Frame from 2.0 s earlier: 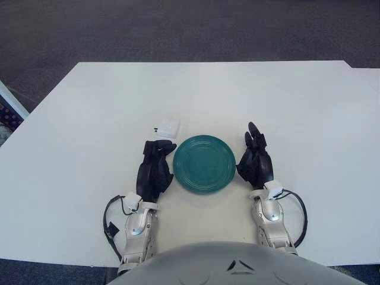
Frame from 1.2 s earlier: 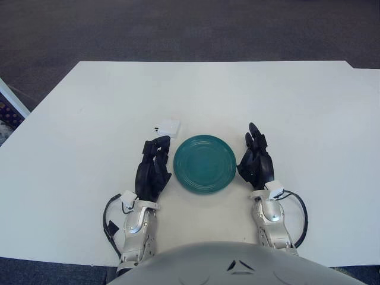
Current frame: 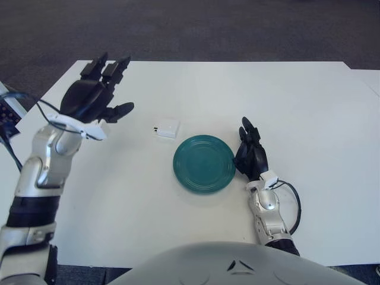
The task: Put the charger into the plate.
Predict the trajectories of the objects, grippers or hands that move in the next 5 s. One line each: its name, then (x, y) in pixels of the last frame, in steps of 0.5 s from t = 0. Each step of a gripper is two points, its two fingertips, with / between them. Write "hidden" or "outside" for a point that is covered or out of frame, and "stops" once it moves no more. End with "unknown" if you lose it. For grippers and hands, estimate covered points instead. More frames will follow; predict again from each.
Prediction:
white charger: (168, 128) (168, 128) (168, 128) (168, 128) (168, 128) (169, 126) (169, 122) stops
left gripper: (134, 105)/(130, 58) (146, 114)/(151, 72) (153, 131)/(166, 93) (158, 143)/(174, 110) (161, 147)/(176, 115) (165, 144)/(176, 113) (167, 139)/(173, 111) (171, 134)/(173, 110) (173, 131)/(173, 110) stops
right gripper: (241, 127)/(243, 117) (236, 125)/(240, 115) (240, 121)/(243, 111) (239, 120)/(241, 110) (236, 120)/(239, 110) (236, 120)/(239, 109) (236, 118)/(239, 109) (237, 117)/(240, 108) (237, 117)/(240, 108) (237, 118)/(240, 108) (241, 118)/(243, 108)

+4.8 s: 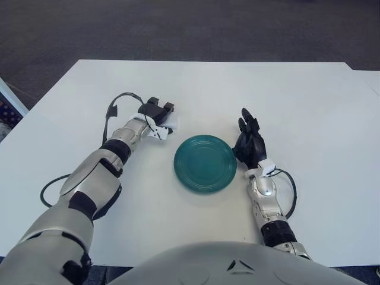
white charger: (167, 121) (167, 120) (166, 119) (167, 111) (177, 101) (199, 120) (207, 154) (208, 181) (203, 187) (202, 185) (206, 179)
left gripper: (172, 131)/(173, 110) (170, 129)/(172, 109) (169, 128)/(170, 108) (170, 122)/(170, 99) (182, 114)/(182, 88) (195, 135)/(210, 106) (196, 166)/(224, 141) (194, 191)/(225, 172) (190, 194)/(220, 179) (191, 192)/(218, 178) (195, 187)/(222, 171)
right gripper: (240, 118)/(243, 108) (241, 118)/(244, 108) (242, 118)/(245, 107) (243, 117)/(246, 107) (244, 116)/(248, 106) (244, 121)/(247, 111) (245, 123)/(249, 113) (240, 121)/(242, 111) (240, 118)/(244, 107) (247, 115)/(250, 104) (242, 113)/(245, 103)

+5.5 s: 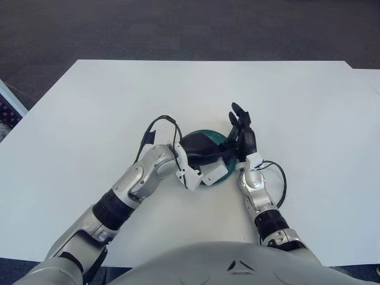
white charger: (213, 171) (216, 169) (218, 166) (213, 153) (203, 138) (200, 137) (195, 141) (195, 146) (196, 153) (200, 157) (204, 155)
left gripper: (201, 182)/(229, 162) (205, 181)/(232, 159) (209, 180)/(235, 156) (205, 167)/(227, 144) (196, 151)/(216, 131) (192, 149)/(211, 130) (188, 152)/(207, 134) (187, 156)/(207, 140) (189, 161)/(209, 147) (191, 164)/(213, 148) (199, 164)/(221, 140)
right gripper: (230, 112)/(233, 103) (227, 113)/(230, 104) (224, 115)/(227, 106) (232, 115)/(235, 106) (241, 115)/(243, 105) (240, 114)/(243, 104) (241, 113)/(244, 104) (240, 113)/(243, 103) (238, 113)/(240, 104) (235, 113)/(237, 104) (235, 113)/(237, 104)

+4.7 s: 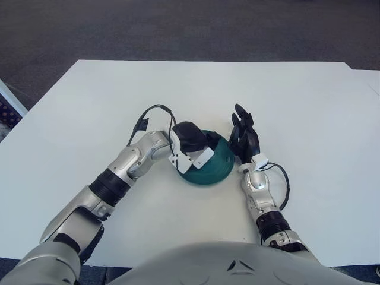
left gripper: (191, 164)/(215, 147) (204, 164)/(225, 135) (205, 163)/(227, 129) (206, 160)/(226, 124) (198, 103)/(197, 65) (156, 85)/(145, 71) (141, 110)/(129, 98) (141, 117)/(130, 105) (141, 123)/(132, 113) (143, 129)/(136, 119) (155, 129)/(150, 120)
right gripper: (233, 113)/(236, 104) (236, 113)/(238, 103) (224, 118)/(228, 108) (225, 124)/(229, 114) (231, 124)/(233, 114) (236, 119)/(239, 109) (236, 115)/(239, 106) (241, 120)/(245, 111) (247, 125)/(252, 115) (252, 128)/(256, 117) (252, 124)/(256, 112)

